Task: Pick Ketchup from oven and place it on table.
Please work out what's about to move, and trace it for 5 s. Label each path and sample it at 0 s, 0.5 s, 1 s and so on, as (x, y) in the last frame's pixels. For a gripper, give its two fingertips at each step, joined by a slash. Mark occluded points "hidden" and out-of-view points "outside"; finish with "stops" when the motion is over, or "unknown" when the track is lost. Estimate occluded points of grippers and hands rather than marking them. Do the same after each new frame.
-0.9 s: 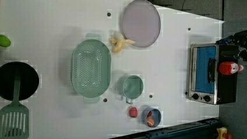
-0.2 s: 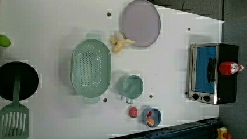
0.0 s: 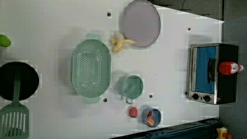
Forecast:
red ketchup bottle: (230, 68) (230, 68) (230, 68) (232, 68) (233, 68) (235, 67) (241, 66) (246, 60) (214, 59) (186, 67) (168, 75)
black robot gripper: outside outside outside outside outside (237, 61)/(238, 73) (241, 60)/(243, 72) outside (194, 54)/(204, 67) (181, 63)/(191, 74) (164, 70)/(172, 80)

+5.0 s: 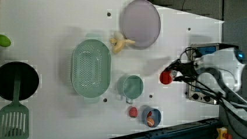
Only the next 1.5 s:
red ketchup bottle: (169, 75) (161, 72) stops
black robot gripper: (164, 70)/(173, 80) (156, 68)/(165, 78) (182, 54)/(190, 68) (208, 40)/(215, 57)

